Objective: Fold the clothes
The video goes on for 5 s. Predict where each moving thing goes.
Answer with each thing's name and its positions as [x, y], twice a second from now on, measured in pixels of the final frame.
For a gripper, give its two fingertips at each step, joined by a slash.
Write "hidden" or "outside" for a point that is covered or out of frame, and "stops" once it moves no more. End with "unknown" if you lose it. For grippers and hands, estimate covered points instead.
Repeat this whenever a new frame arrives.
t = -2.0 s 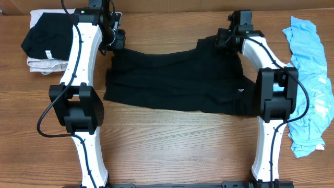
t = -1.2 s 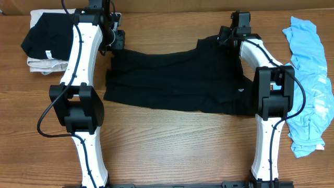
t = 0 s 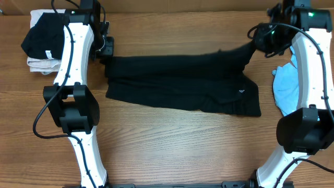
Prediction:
black shirt: [187, 83] [186, 89] [186, 90] [186, 90] [186, 90] [186, 90] [186, 90] [186, 90] [179, 89] [189, 89] [196, 90]
robot's left gripper: [105, 57]/[105, 57] [106, 71]/[106, 71] [94, 84]/[118, 84] [98, 77]/[121, 76] [91, 67]/[117, 67] [101, 71]/[123, 72] [106, 87]/[127, 88] [115, 88]/[115, 88] [105, 76]/[105, 76] [142, 64]/[143, 64] [174, 71]/[179, 73]
robot's right gripper: [252, 48]/[252, 48] [244, 85]/[244, 85] [238, 98]/[246, 102] [248, 71]/[256, 75] [261, 72]/[282, 80] [251, 81]/[273, 90] [245, 79]/[265, 88] [246, 76]/[265, 85] [242, 84]/[260, 92] [241, 81]/[259, 90] [240, 82]/[258, 90]

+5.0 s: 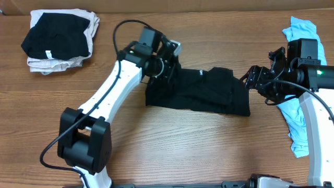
black shirt: [196, 90] [197, 90] [197, 90] [197, 90] [197, 90] [204, 91] [213, 91] [205, 90] [193, 89] [183, 88] [181, 87]
robot's left gripper: [174, 71]/[177, 73] [167, 73]/[187, 81] [172, 79]/[184, 85] [181, 89]/[181, 89] [173, 89]/[173, 89] [158, 57]/[158, 57] [130, 39]/[130, 39] [116, 38]/[116, 38] [116, 38]/[117, 38] [118, 39]/[118, 39] [118, 36]/[118, 36]
robot's right gripper: [240, 82]/[258, 90] [240, 82]/[258, 90] [240, 82]/[258, 91] [231, 88]/[250, 98] [231, 87]/[252, 96] [229, 91]/[234, 93] [245, 91]/[245, 91] [246, 84]/[246, 84] [195, 74]/[195, 74] [163, 73]/[167, 74] [164, 69]/[176, 74]

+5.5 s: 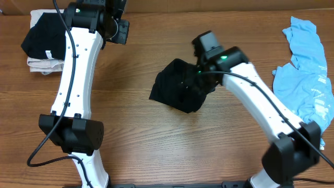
black shirt: [180, 86] [180, 87] [180, 88] [181, 88] [181, 88] [181, 87] [180, 87] [178, 89] [177, 90] [175, 88] [173, 86]
robot's right gripper: [182, 84]/[194, 87] [162, 107]/[162, 107] [169, 83]/[175, 84] [182, 75]/[192, 75] [183, 67]/[193, 65] [172, 75]/[179, 74] [167, 57]/[167, 57] [159, 76]/[168, 75] [163, 84]/[172, 84] [151, 65]/[151, 65] [143, 75]/[153, 76]

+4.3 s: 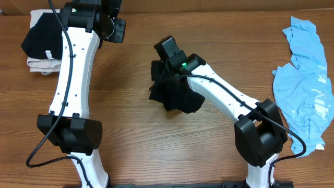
black shirt: [176, 88] [173, 87] [174, 86] [175, 86] [175, 86] [173, 86] [169, 84] [159, 68] [124, 28] [99, 30] [74, 33]
robot's left gripper: [113, 32]/[117, 33] [113, 32]/[117, 33] [112, 32]/[119, 33] [127, 57]/[148, 64] [147, 64]/[164, 73] [155, 79]/[170, 87] [162, 84]/[163, 84] [154, 59]/[155, 59] [99, 13]/[100, 13] [39, 7]/[39, 6] [42, 18]/[42, 17]
robot's right gripper: [156, 71]/[157, 71] [145, 73]/[153, 73] [143, 54]/[157, 54] [207, 36]/[230, 46] [228, 35]/[251, 48] [229, 38]/[253, 50] stops

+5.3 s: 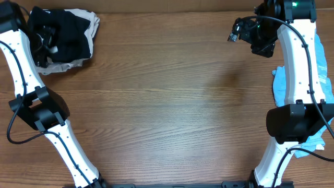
robot's left gripper: [51, 64]/[58, 41] [39, 55]/[52, 34] outside [43, 36]/[67, 32] [46, 41]/[69, 36] outside outside outside stops
robot's right gripper: [229, 40]/[253, 51] [229, 39]/[253, 50] [229, 38]/[253, 50] [229, 40]/[253, 51] [229, 38]/[253, 50] [243, 17]/[271, 28] [280, 35]/[316, 40] [292, 58]/[331, 57] [298, 41]/outside [267, 66]/[302, 66] [246, 95]/[275, 91]

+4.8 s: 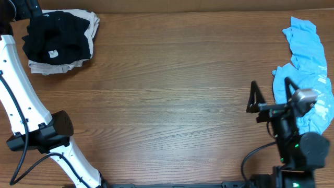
robot's left gripper: outside/[31, 0] outside/[31, 0] outside/[31, 0] outside/[31, 0] outside [73, 46]/[106, 48] [88, 118]/[117, 120] [87, 102]/[117, 105] [88, 108]/[117, 110] [91, 109]/[120, 112] [92, 109]/[120, 112]
robot's right gripper: [253, 82]/[285, 78] [241, 104]/[269, 100] [237, 107]/[264, 104] stops

